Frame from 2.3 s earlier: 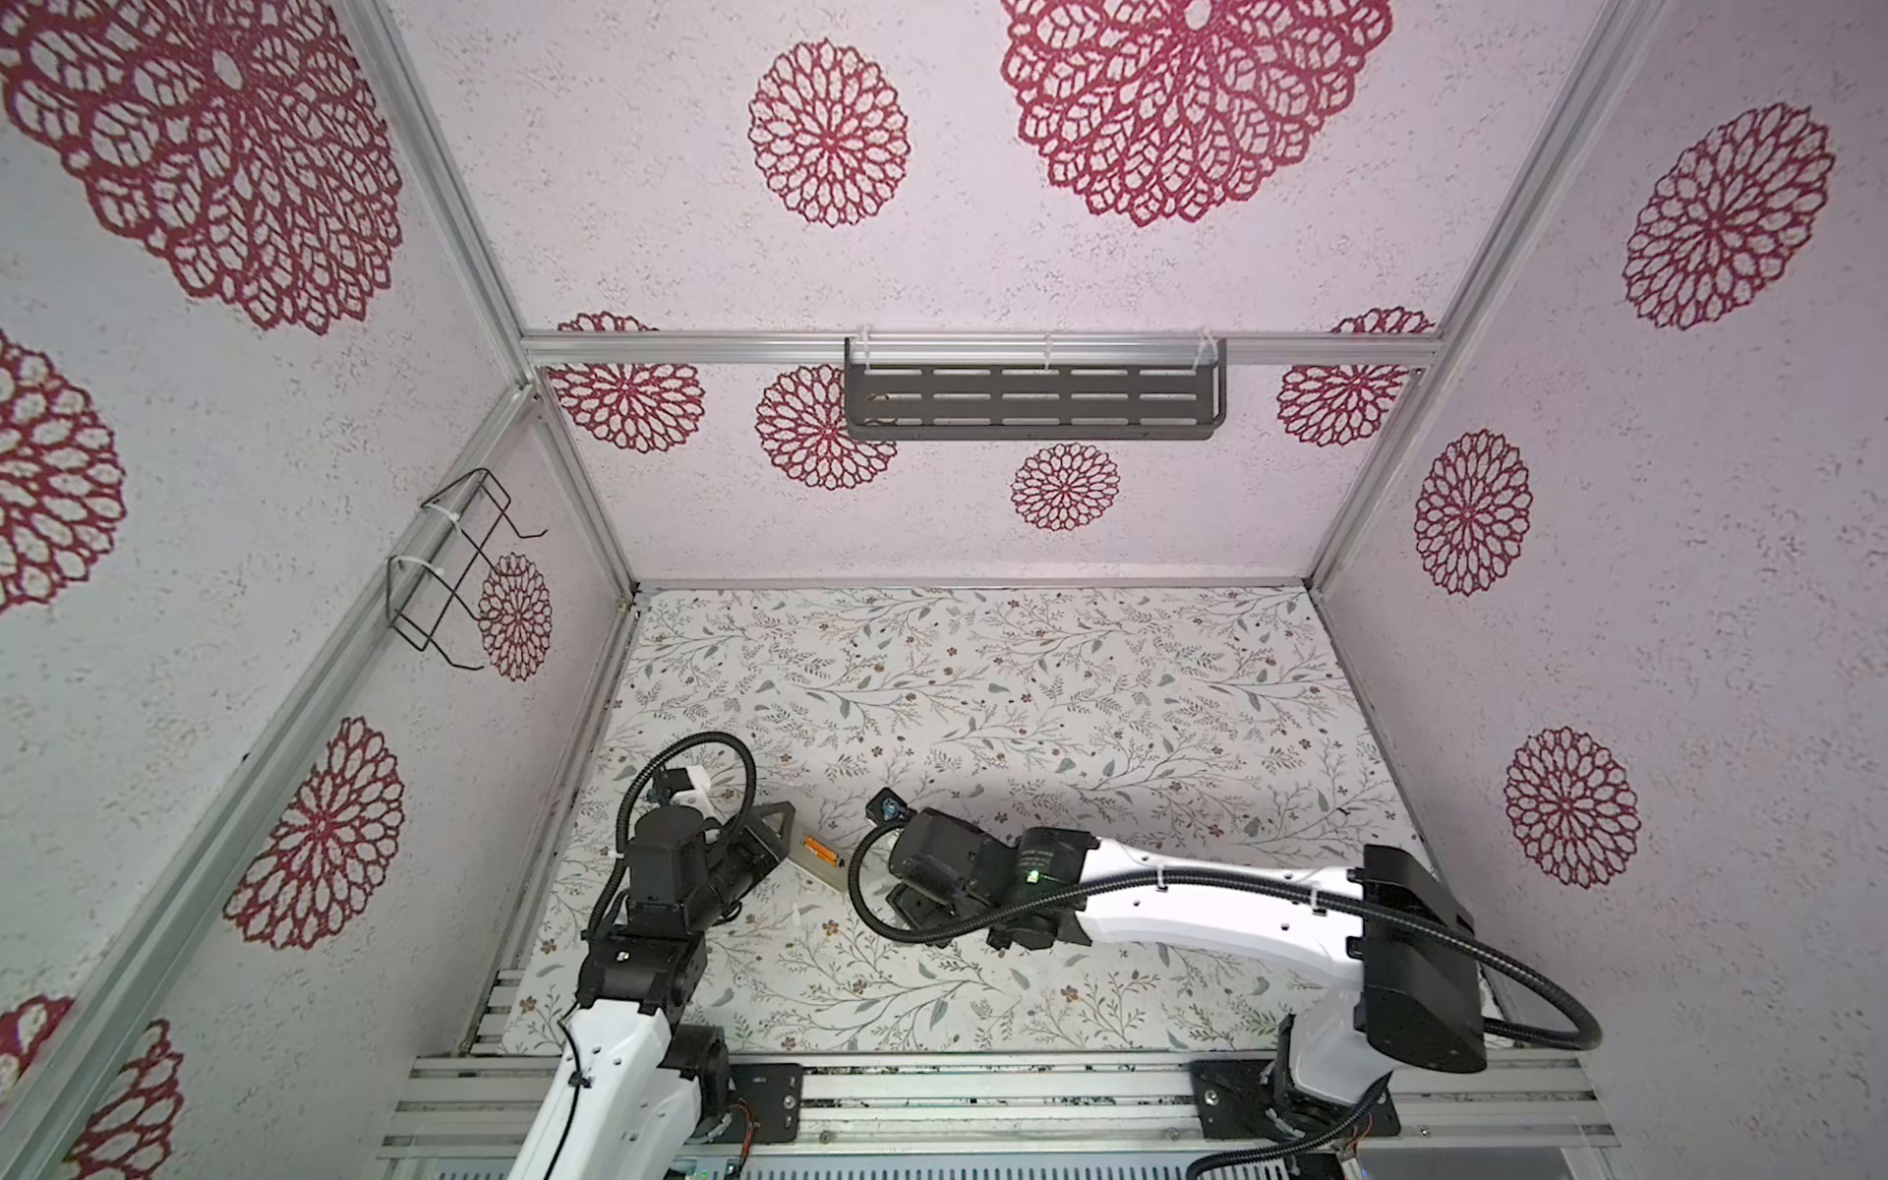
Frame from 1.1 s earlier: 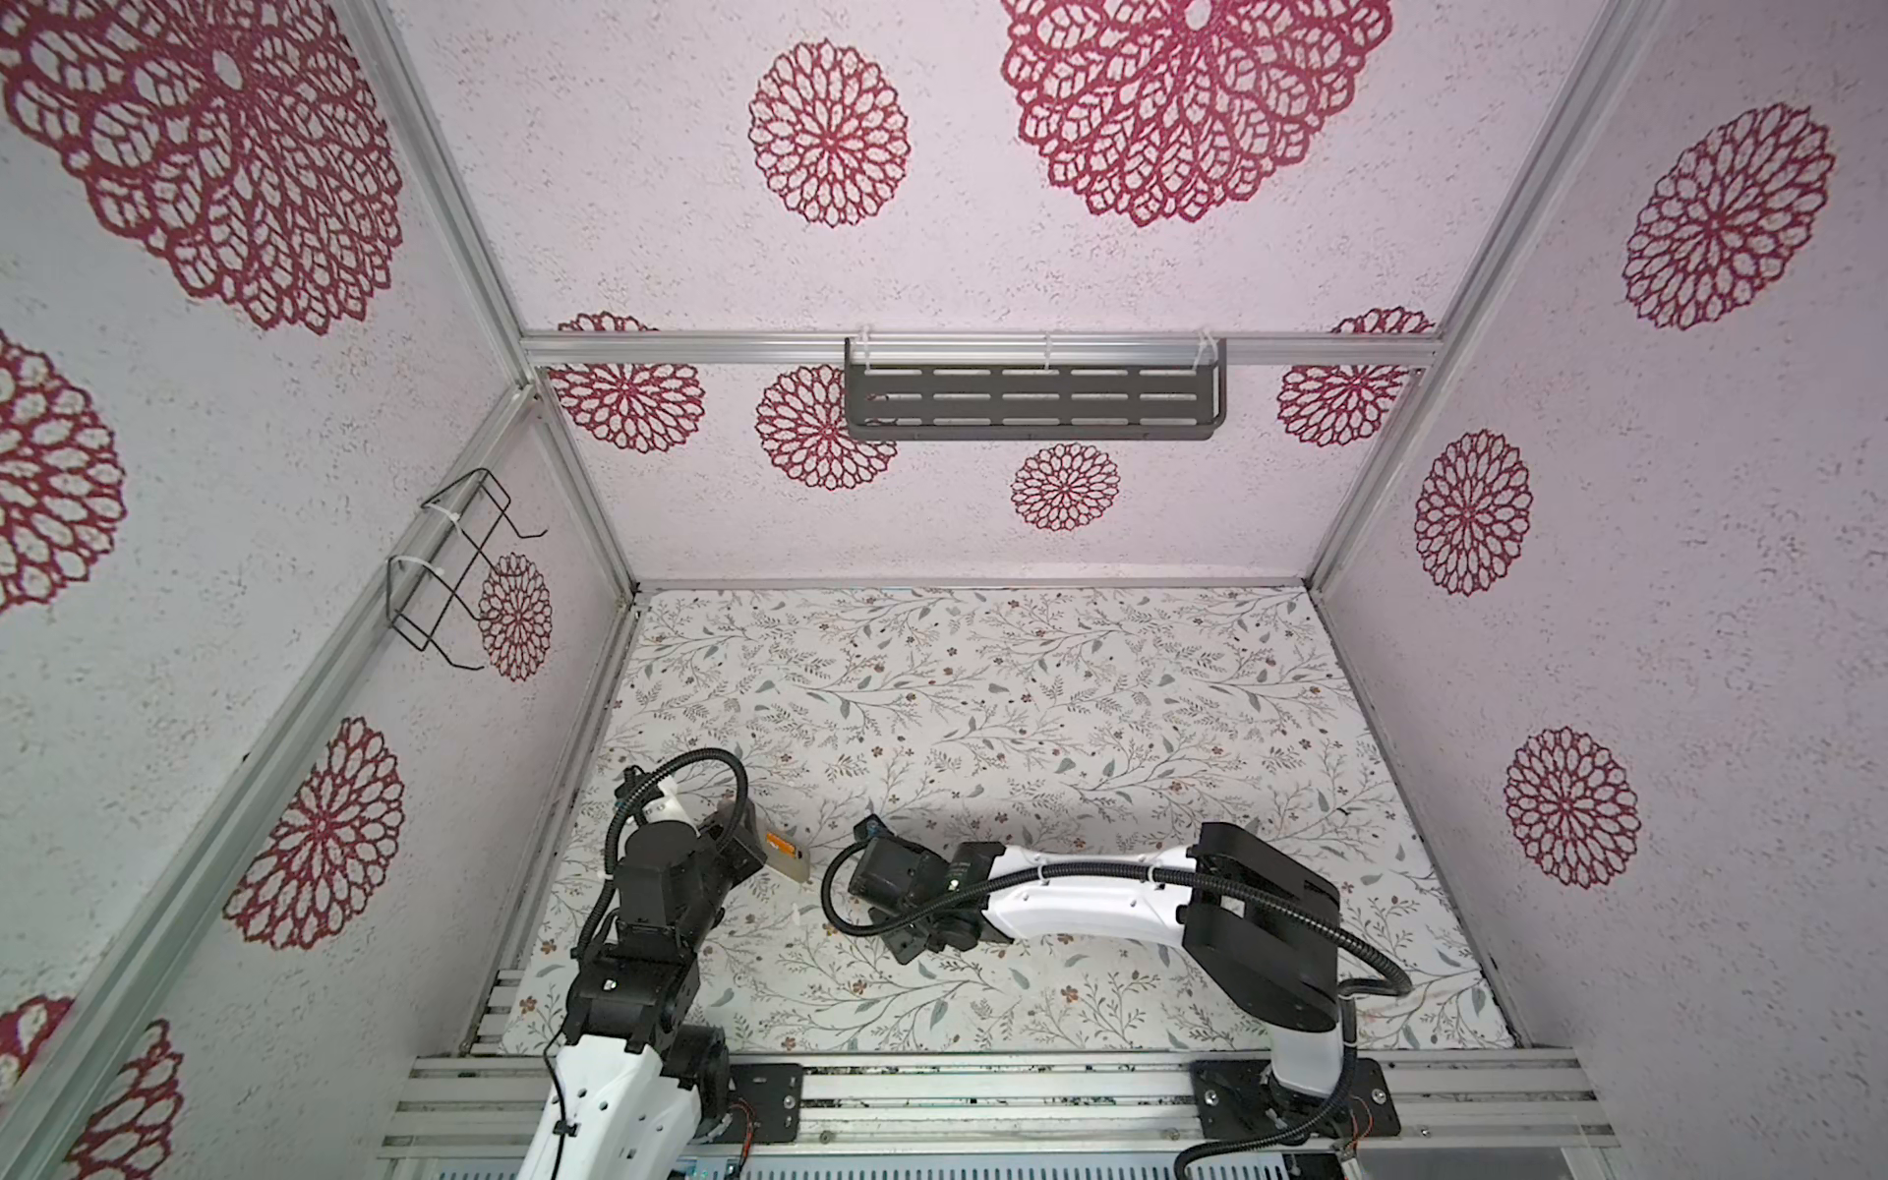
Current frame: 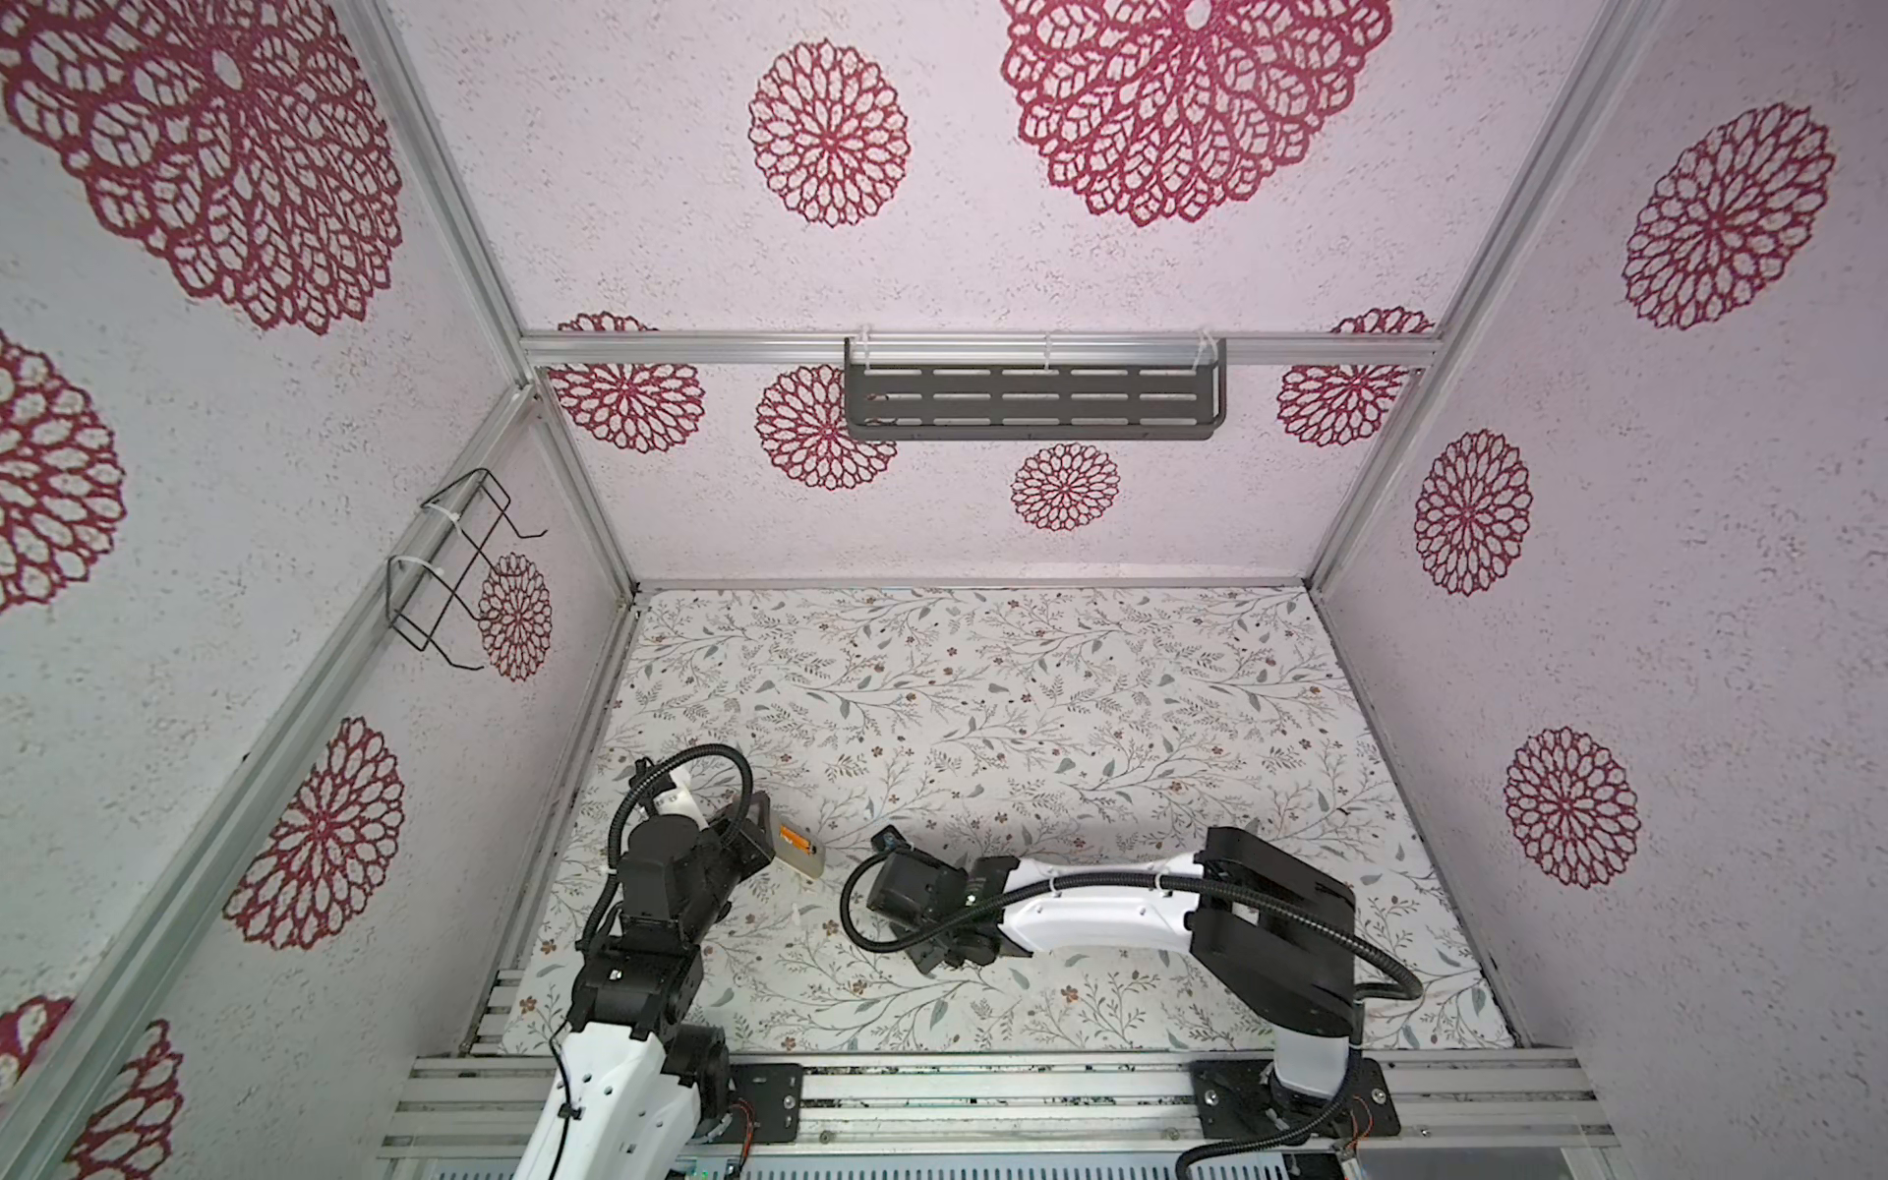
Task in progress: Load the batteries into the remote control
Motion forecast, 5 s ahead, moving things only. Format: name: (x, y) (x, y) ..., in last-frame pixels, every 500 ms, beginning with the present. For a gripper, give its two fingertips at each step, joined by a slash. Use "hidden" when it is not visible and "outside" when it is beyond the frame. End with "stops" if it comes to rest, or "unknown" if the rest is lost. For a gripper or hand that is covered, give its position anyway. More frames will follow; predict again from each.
beige remote control: (788, 841) (841, 853) (861, 885) stops
orange battery: (797, 841) (850, 855) (870, 885) stops
robot's left gripper: (754, 808)/(767, 799) (817, 811)/(828, 804) (844, 837)/(856, 832) (845, 848)/(857, 842) stops
robot's right gripper: (921, 923)/(934, 912) (982, 945)/(997, 931) (982, 948)/(1011, 920) (983, 943)/(1001, 924) (988, 940)/(1000, 927) (986, 922)/(997, 912) (984, 937)/(1001, 920) (975, 940)/(994, 920) (973, 936)/(991, 918) (975, 936)/(991, 920) (987, 923)/(989, 920)

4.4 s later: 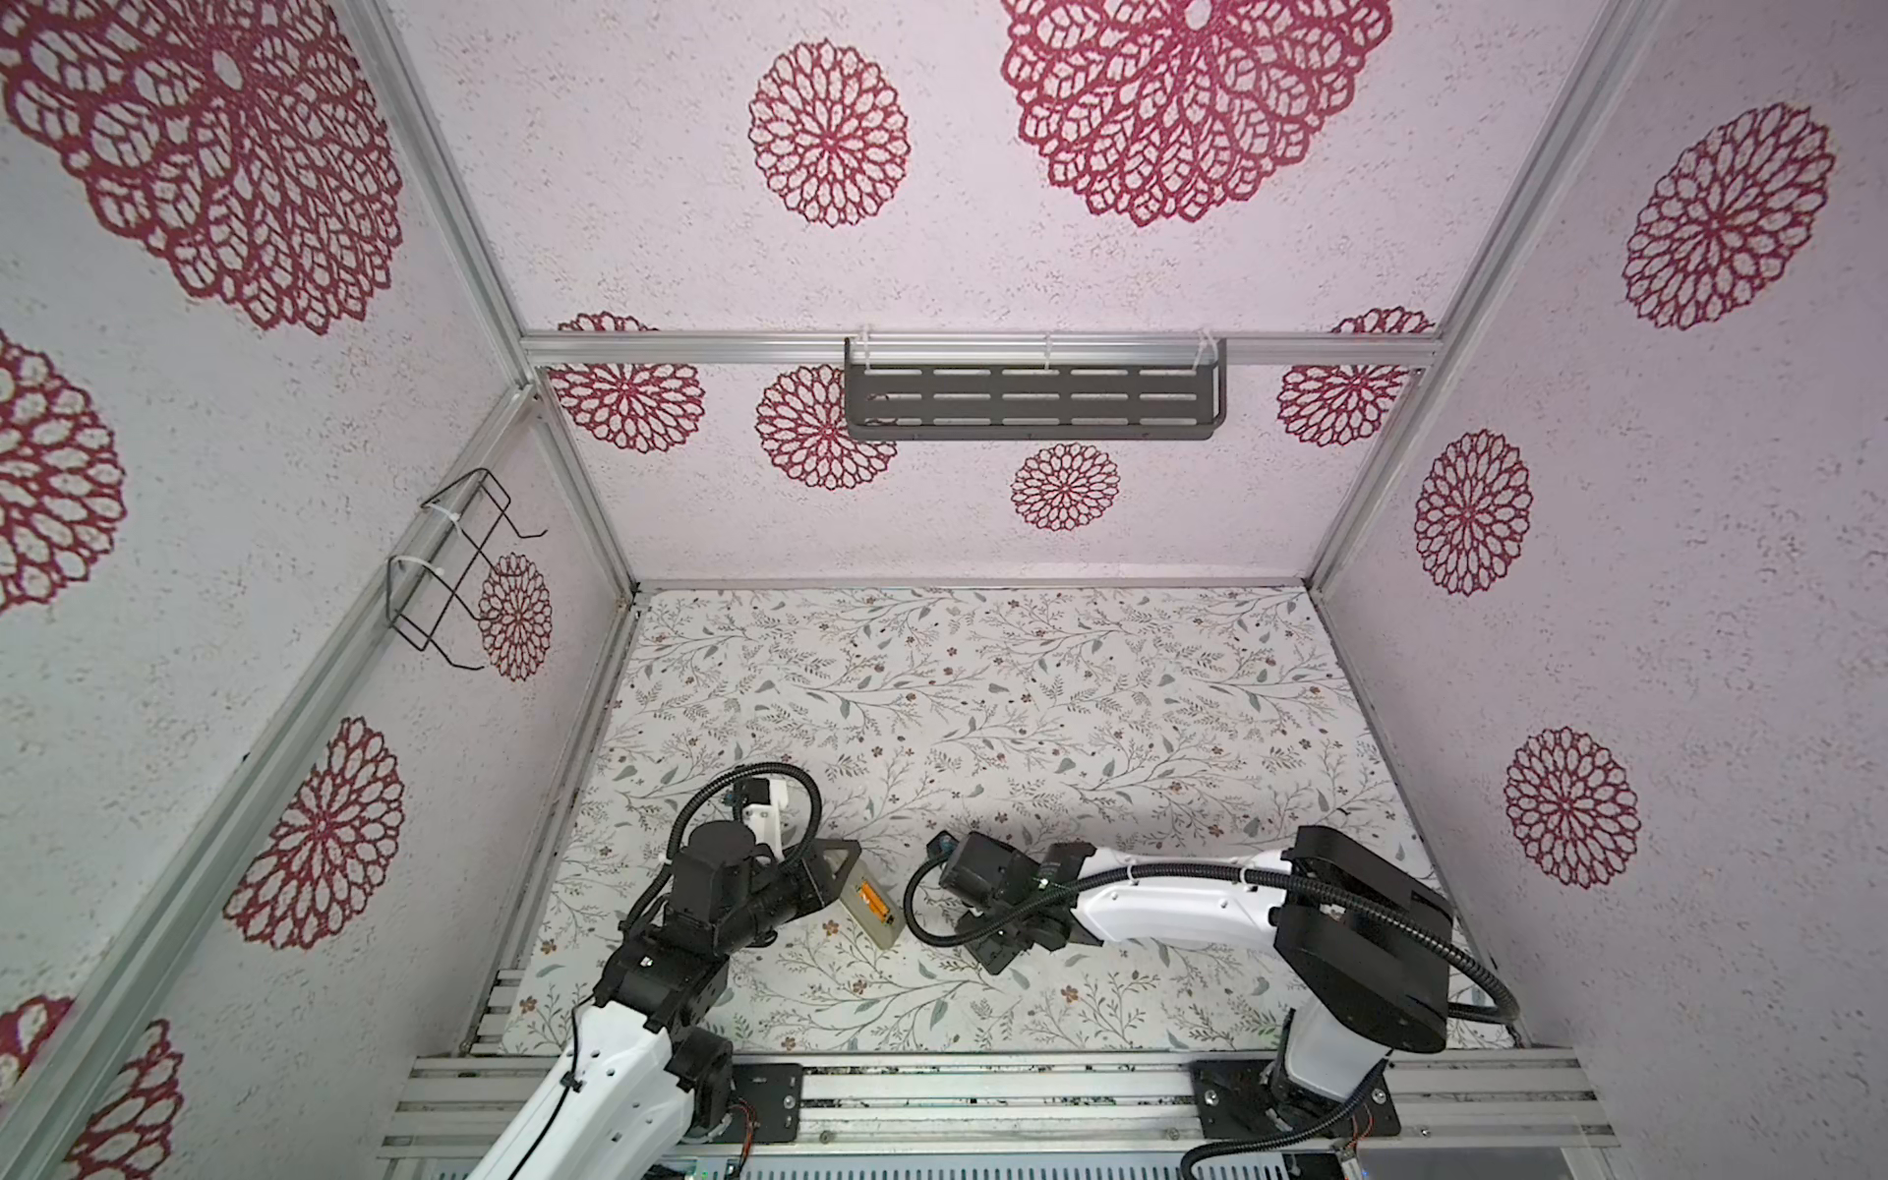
robot's right gripper: (975, 936)/(991, 920) (984, 926)/(990, 919) (969, 939)/(971, 937) (957, 949)/(968, 934) (959, 945)/(982, 914) (975, 950)/(998, 916) (1005, 932)/(1030, 901) (998, 910)/(1024, 883) (970, 908)/(996, 882) (969, 917)/(995, 892) (966, 928)/(991, 905)

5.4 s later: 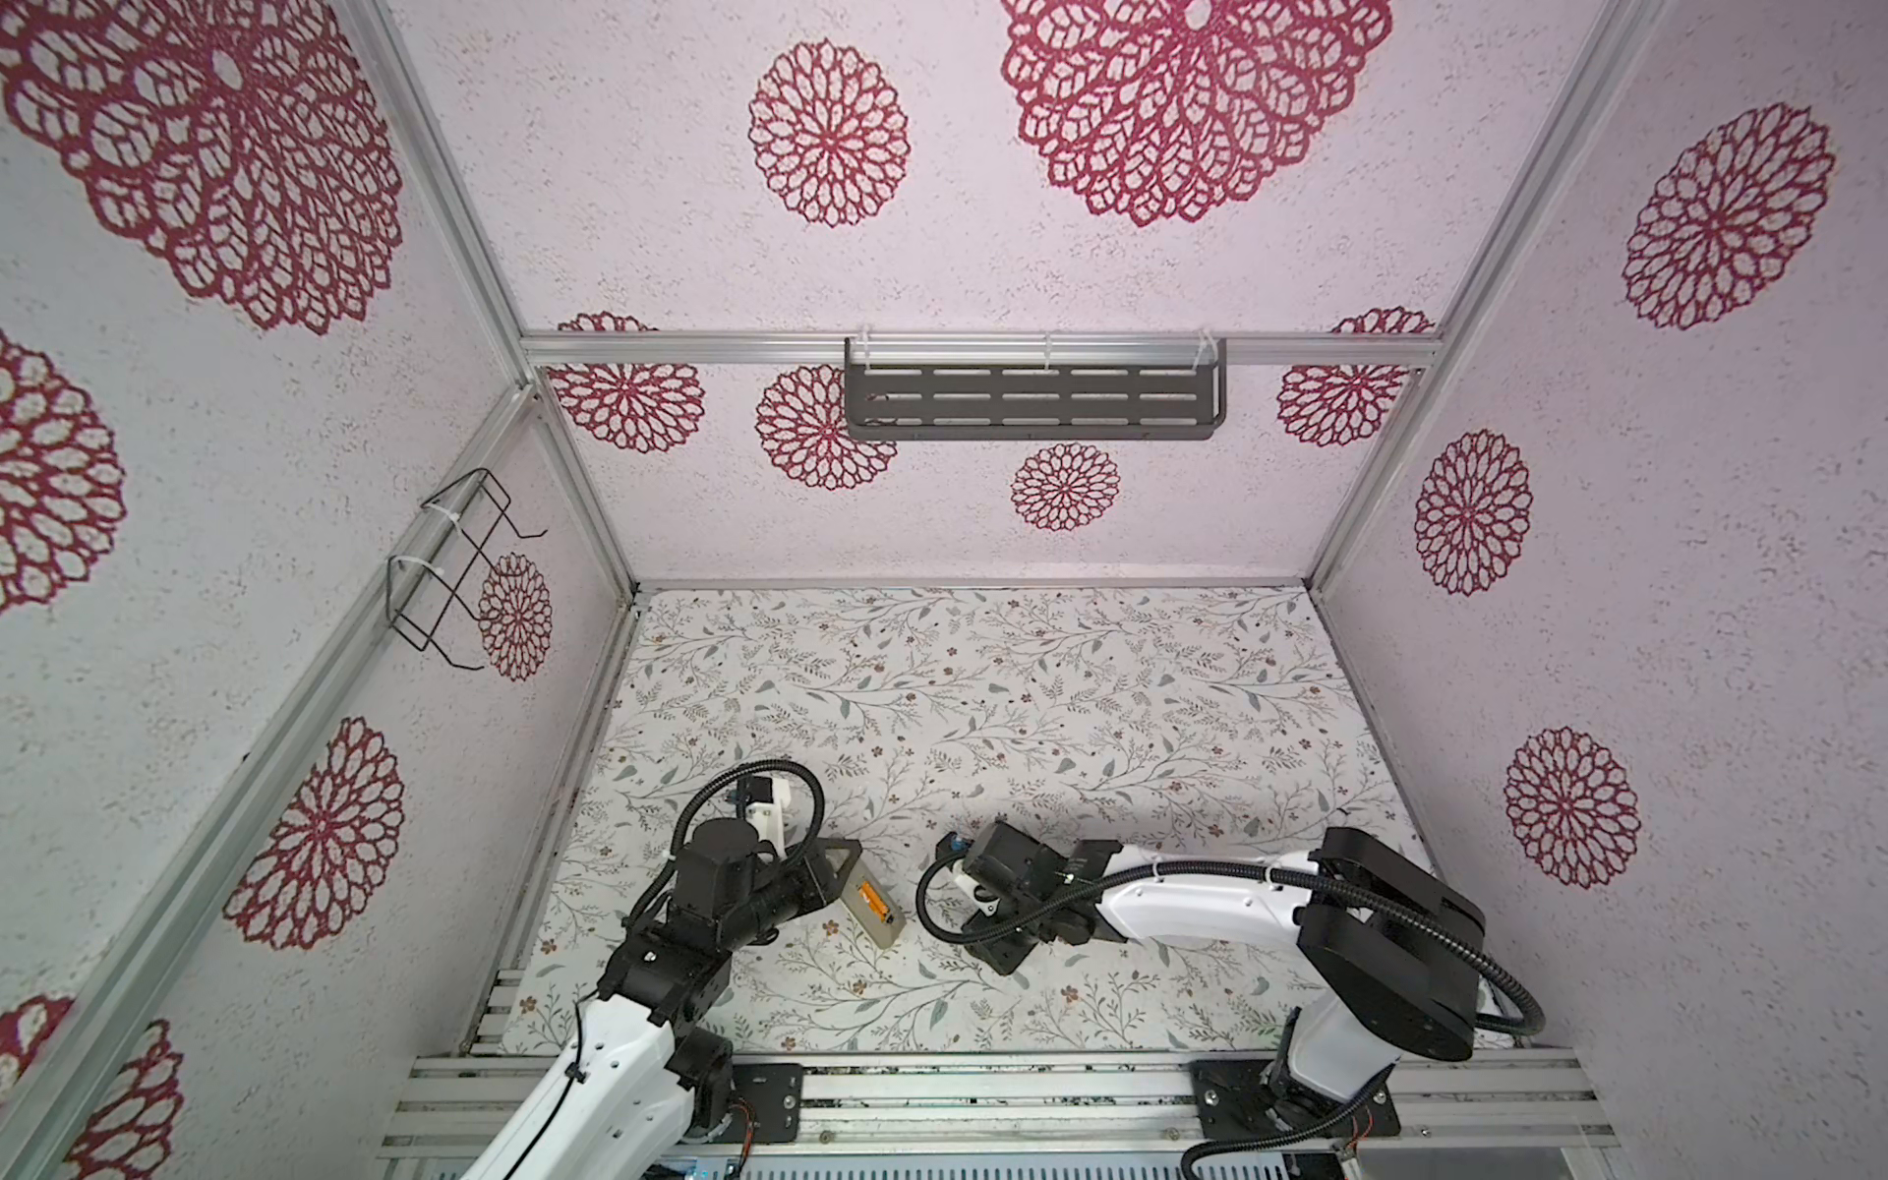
beige battery cover: hidden hidden hidden hidden hidden hidden hidden hidden hidden (981, 921) (913, 897)
robot's right gripper: (969, 951)/(991, 927) (993, 980)/(1014, 956) (1024, 969)/(1050, 946) (1043, 953)/(1077, 927) (1044, 969)/(1079, 940) (1052, 971)/(1083, 946) (1053, 966)/(1073, 949) (1055, 964)/(1069, 952) (1033, 951)/(1045, 937) (976, 928)/(988, 912) (916, 899)/(928, 882)

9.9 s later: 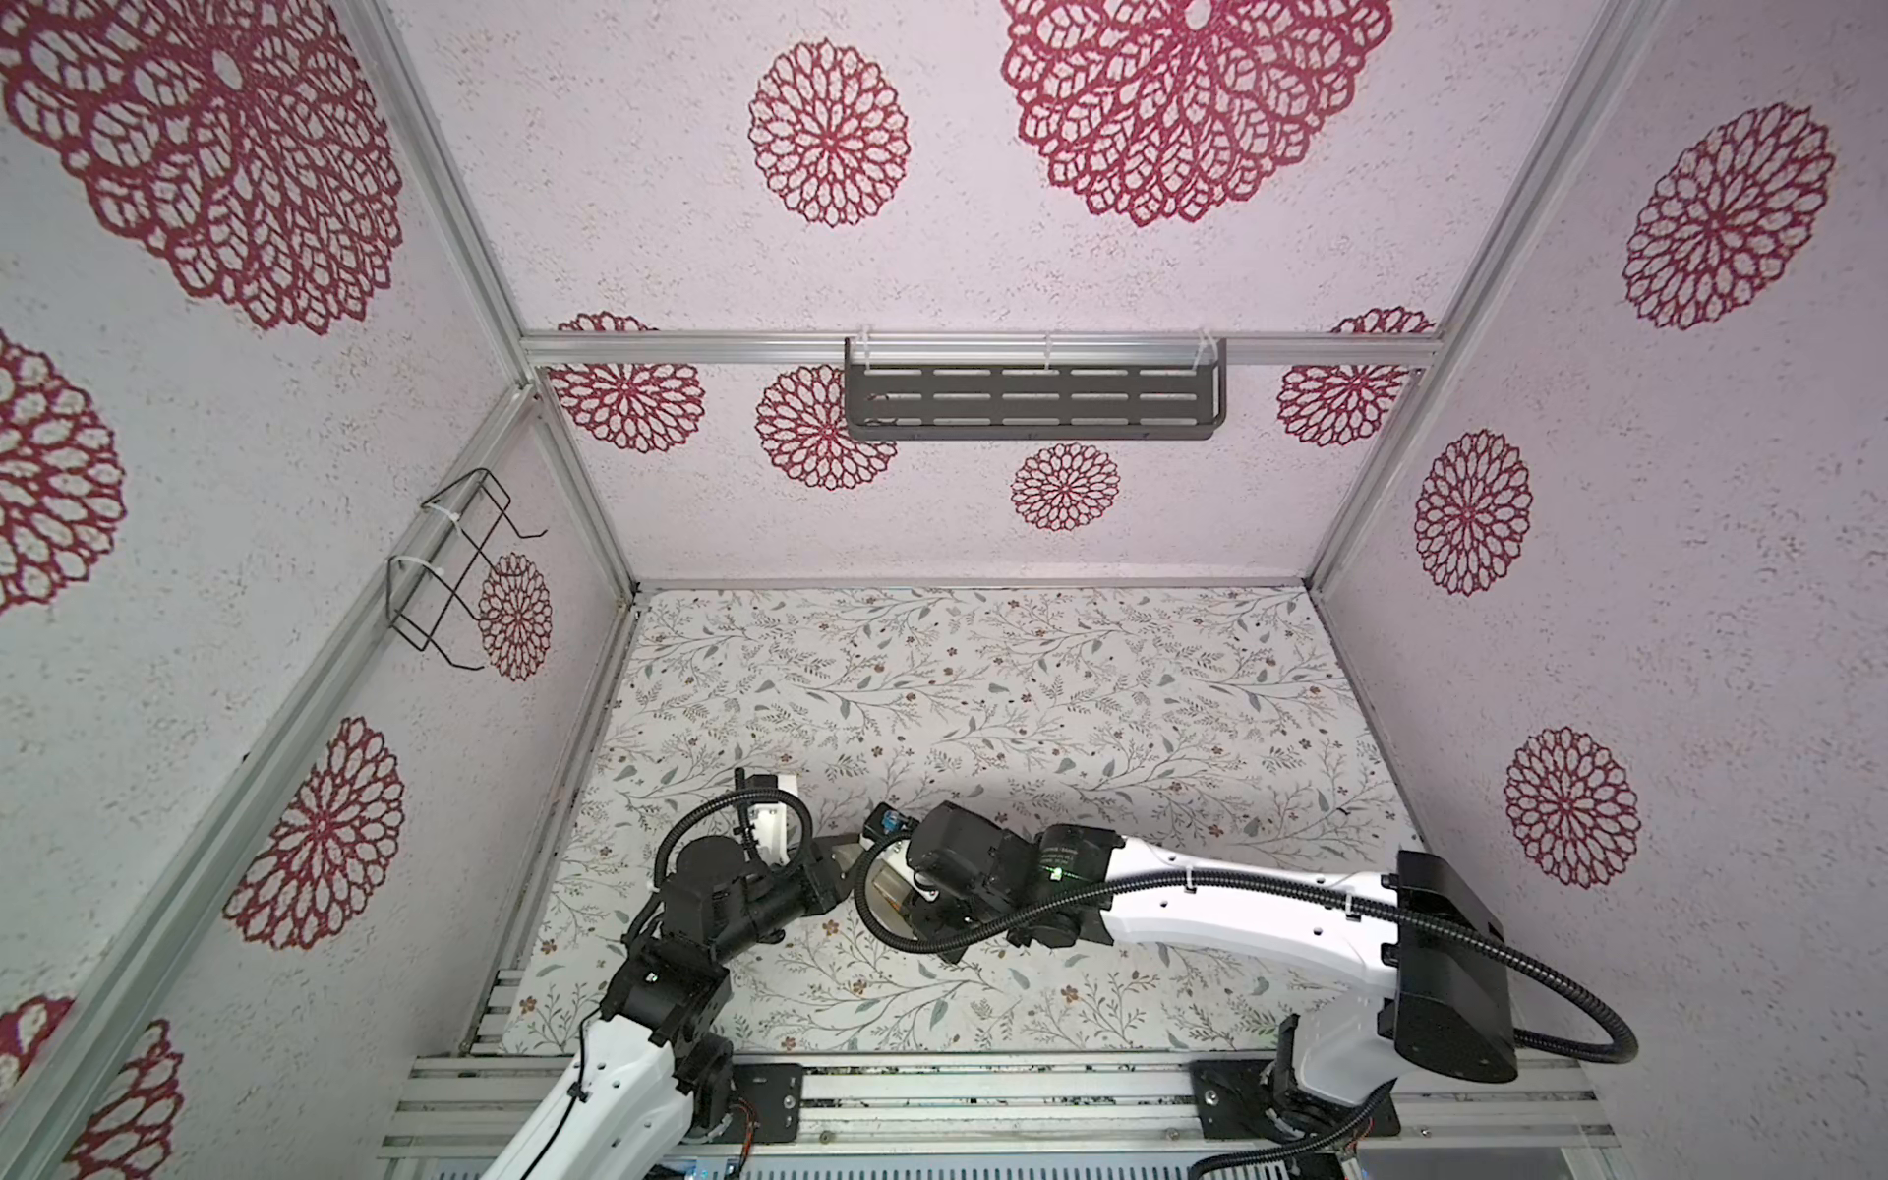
robot's right gripper: (906, 911)/(918, 894) (906, 911)/(918, 894) (902, 909)/(914, 893) (901, 909)/(912, 892) (899, 913)/(915, 891) (885, 905)/(910, 873) (890, 902)/(921, 861) (916, 904)/(947, 864) stops

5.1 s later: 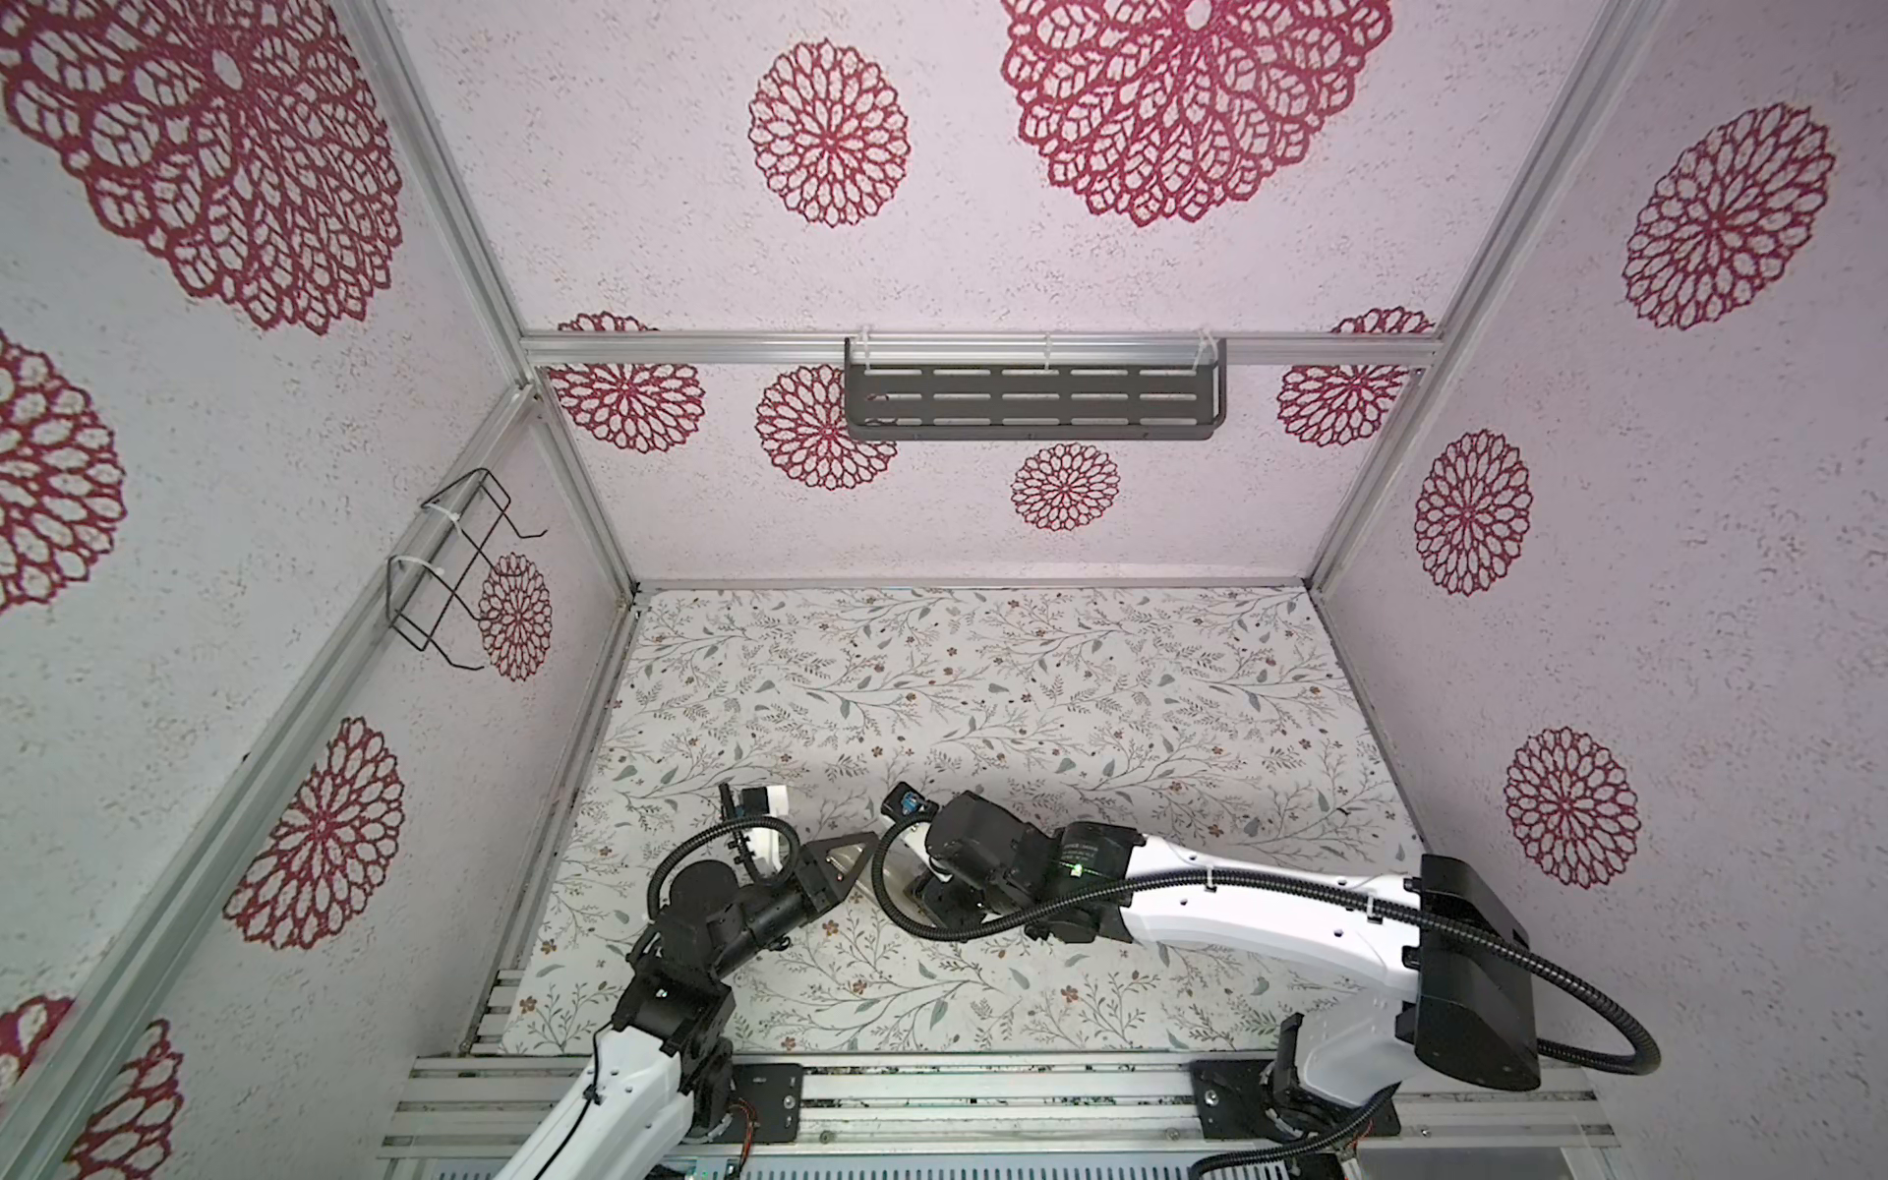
beige remote control: (900, 879) (898, 879) (896, 877) (893, 872) (891, 870) (894, 867) (909, 820) (917, 818) (925, 816) (934, 810) (943, 803)
beige battery cover: (909, 885) (907, 885) (904, 883) (902, 878) (900, 876) (902, 873) (917, 826) (924, 823) (930, 819) (940, 813) (949, 806)
robot's left gripper: (872, 845)/(877, 840) (870, 840)/(876, 836) (869, 839)/(875, 834) (867, 831)/(872, 826) (866, 829)/(870, 824) (855, 827)/(874, 817) (862, 821)/(881, 822) (903, 813)/(912, 838) (935, 812)/(938, 848) stops

